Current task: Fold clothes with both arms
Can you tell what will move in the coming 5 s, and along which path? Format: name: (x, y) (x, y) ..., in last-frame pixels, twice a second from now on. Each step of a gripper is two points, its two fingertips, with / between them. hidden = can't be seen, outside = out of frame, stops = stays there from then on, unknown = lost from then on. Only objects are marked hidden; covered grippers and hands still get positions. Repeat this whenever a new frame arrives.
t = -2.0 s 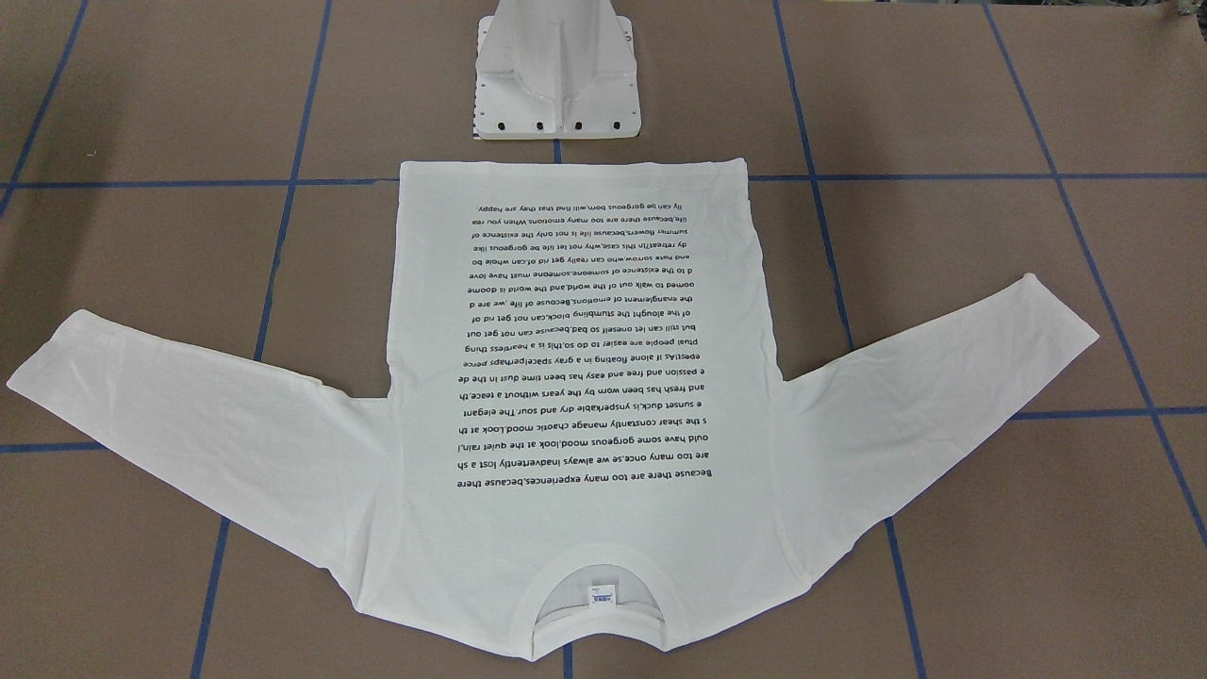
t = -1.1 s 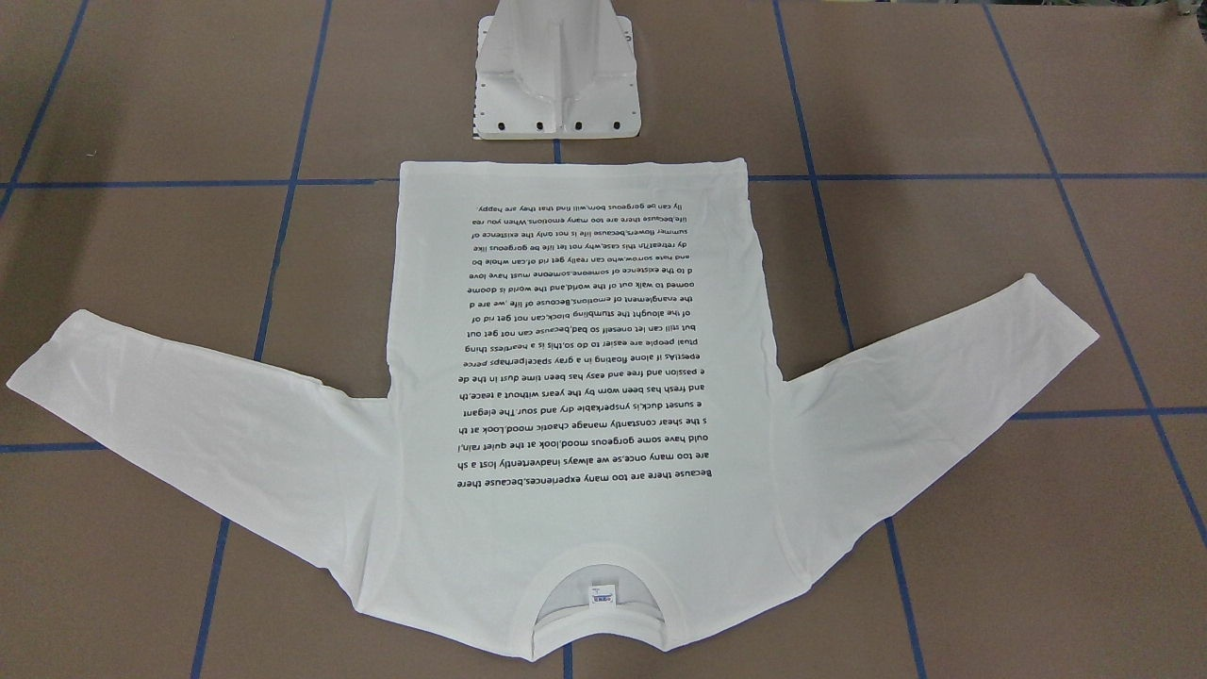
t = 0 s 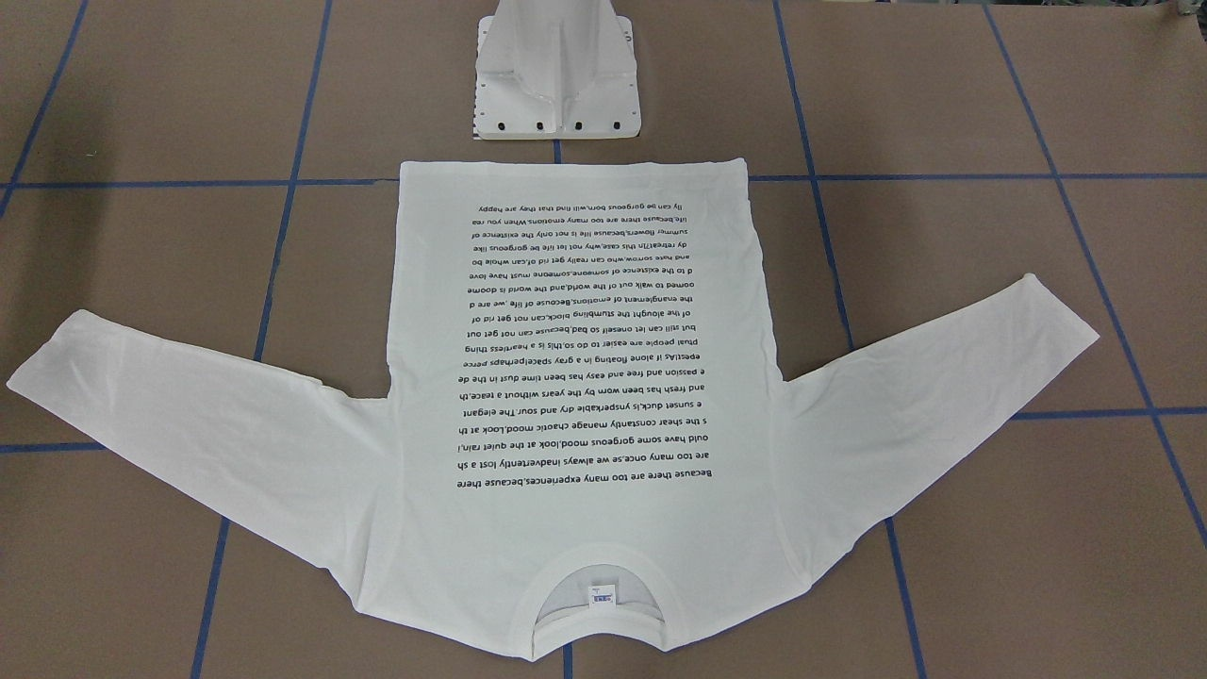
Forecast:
white long-sleeve shirt with black text: (568, 411) (568, 411) (568, 411) (568, 411) (568, 411) (568, 411) (568, 411) (569, 412) (575, 415) (602, 414) (622, 412)
robot's right gripper: outside (8, 298)/outside (55, 326)/outside (87, 330)/(33, 326) (91, 332)/(43, 327) (86, 334)/(48, 330) (80, 337)/(75, 336) (86, 350)/(85, 350) (133, 411)/(132, 411) (287, 460)/(285, 461) (471, 446)/(470, 446)

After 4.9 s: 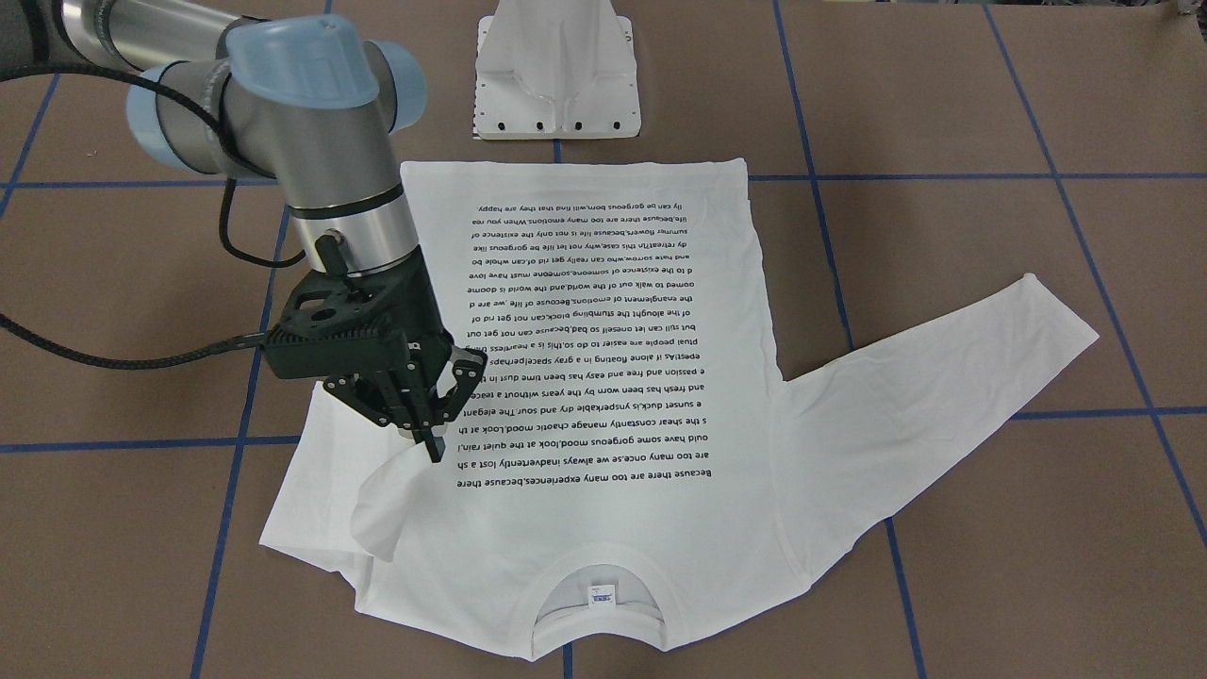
robot's left gripper: outside outside outside outside outside outside outside outside outside outside/(1134, 266) (1151, 298)/(1077, 272)
robot's right gripper: (431, 459)/(429, 459) (583, 402)/(581, 402) (669, 384)/(668, 384) (707, 378)/(706, 378) (713, 360)/(712, 360) (728, 344)/(720, 345) (761, 335)/(703, 340) (674, 404)/(598, 395) (599, 465)/(519, 447) (439, 461)/(347, 447) (185, 415)/(79, 422)

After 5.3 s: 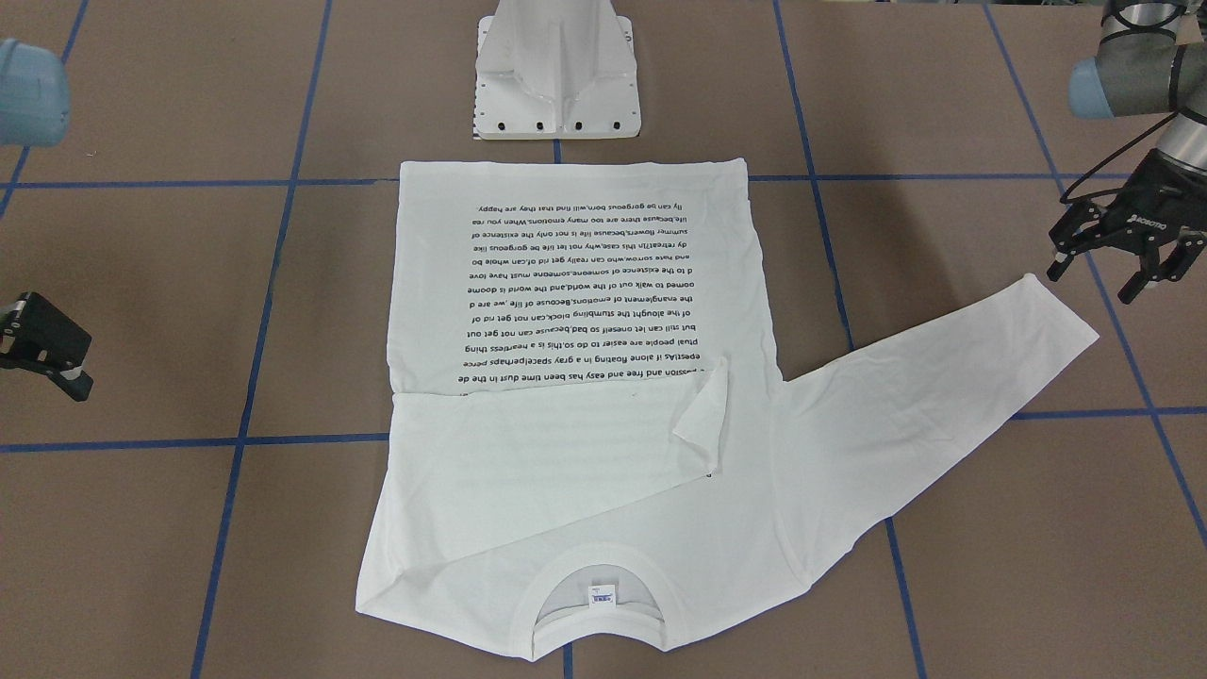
white long-sleeve shirt with black text: (632, 407) (632, 407) (632, 407) (632, 407) (632, 407) (632, 407) (628, 408) (622, 409) (611, 408) (590, 405) (585, 404)
robot's left gripper: (1122, 301)/(1054, 279) (1084, 300)/(1022, 283) (1058, 297)/(1005, 282) (1051, 292)/(1007, 280) (1045, 290)/(1011, 281) (1029, 289)/(1029, 289) (1011, 289)/(1010, 288) (941, 293)/(940, 292) (811, 318)/(811, 317) (621, 294)/(620, 294) (520, 288)/(519, 287)
robot's right gripper: (89, 395)/outside (55, 375)/outside (52, 372)/outside stops

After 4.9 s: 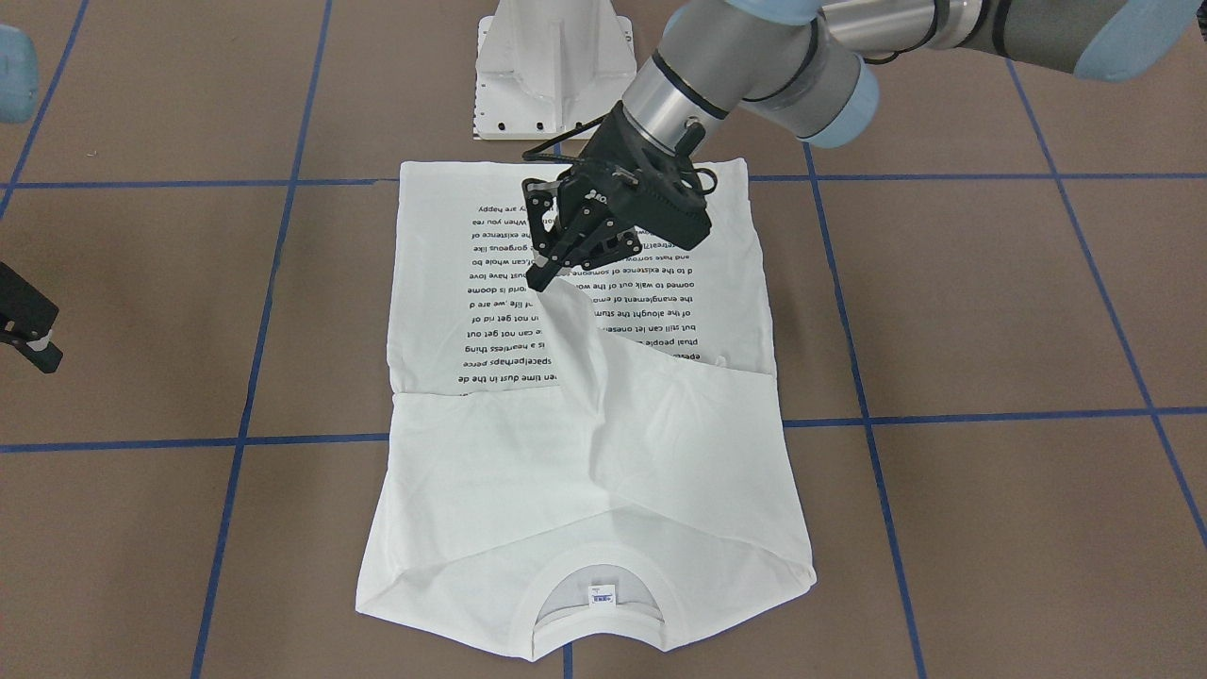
robot's left gripper: (534, 285)/(533, 285) (512, 293)/(499, 289) (562, 307)/(496, 284) (605, 357)/(537, 339) (621, 397)/(556, 382) (664, 430)/(597, 418) (660, 416)/(594, 406) (612, 387)/(548, 374) (531, 375)/(464, 363) (511, 375)/(442, 363) (566, 342)/(494, 325)
robot's right gripper: (52, 365)/outside (52, 366)/outside (83, 366)/outside (133, 368)/(36, 375) (142, 368)/(45, 375) (142, 368)/(46, 375) (142, 367)/(46, 374) (139, 369)/(43, 375) (138, 371)/(42, 376) (161, 367)/(67, 373) (251, 335)/(164, 337)

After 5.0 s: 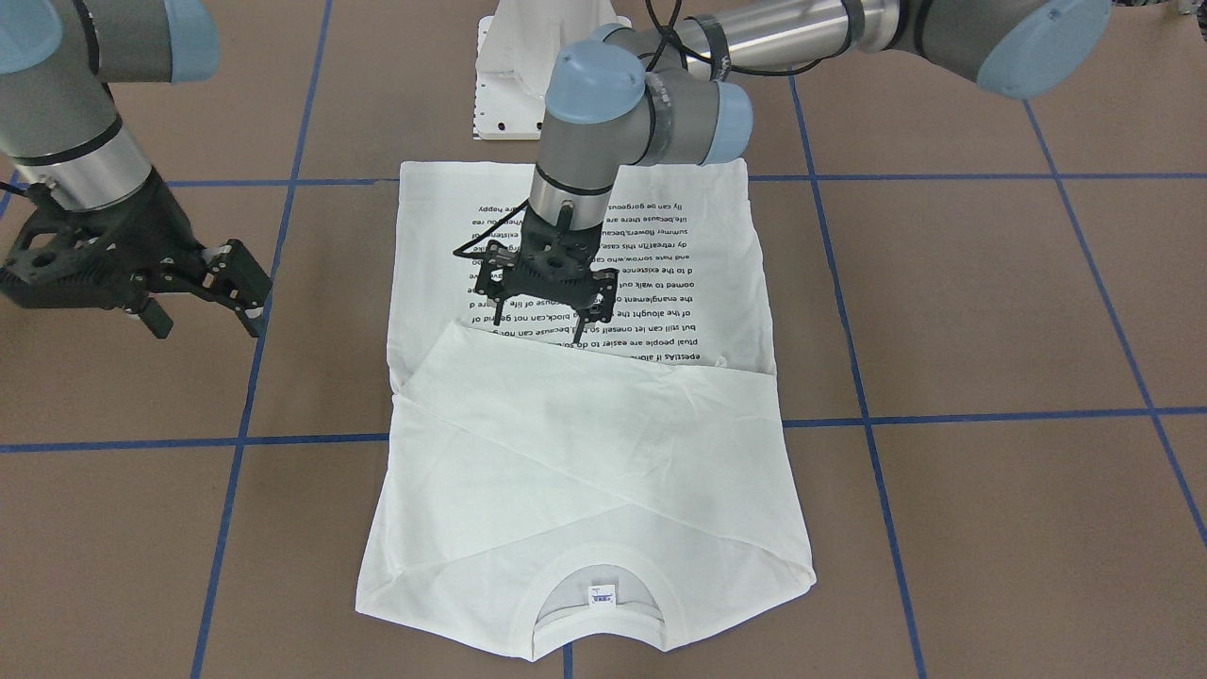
robot's left gripper: (571, 339)/(499, 322) (666, 273)/(595, 249) (732, 234)/(666, 215) (751, 197)/(693, 188) (775, 190)/(719, 186) (753, 180)/(724, 178) (746, 180)/(731, 179) (747, 179)/(733, 178) (745, 178)/(735, 178) (737, 173)/(736, 173) (724, 158)/(723, 158)
robot's right gripper: (257, 332)/(171, 333) (377, 250)/(304, 249) (400, 182)/(335, 182) (405, 173)/(341, 171) (405, 173)/(342, 171) (405, 173)/(342, 171) (406, 173)/(343, 171) (407, 173)/(344, 172) (407, 174)/(344, 172) (411, 172)/(348, 171) (423, 182)/(368, 178)

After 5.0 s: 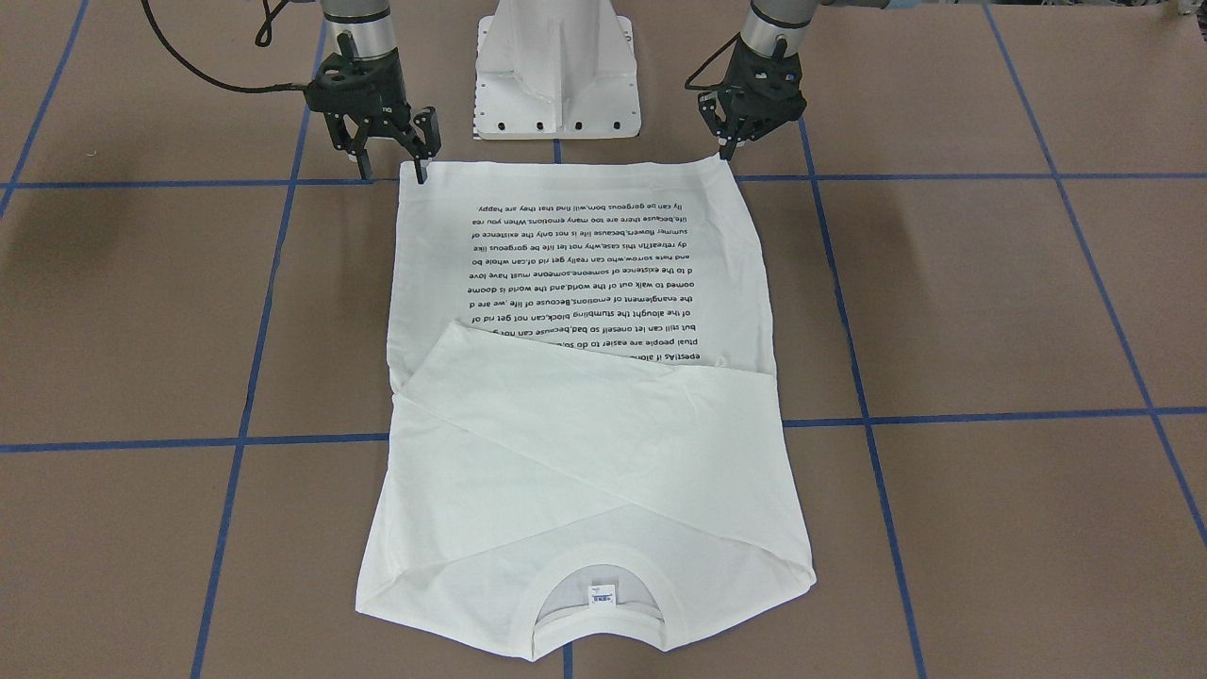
white long-sleeve shirt with black text: (583, 404) (583, 404) (583, 404) (583, 404) (583, 400) (584, 386) (585, 372) (580, 345) (576, 317) (577, 320) (586, 371)
robot's left gripper: (723, 158)/(723, 158) (721, 157)/(720, 157) (722, 157)/(722, 157) (723, 157)/(722, 157) (723, 157)/(722, 157) (722, 155)/(721, 155) (716, 101)/(715, 101) (727, 1)/(726, 1) (744, 48)/(743, 47) (795, 121)/(794, 121) (797, 231)/(796, 231)
robot's right gripper: (423, 182)/(369, 178) (426, 178)/(389, 175) (426, 177)/(391, 175) (426, 173)/(399, 172) (421, 173)/(399, 172) (414, 172)/(411, 171) (394, 136)/(392, 135) (350, 37)/(347, 37) (369, 76)/(366, 76) (340, 151)/(336, 150) (336, 282)/(332, 281)

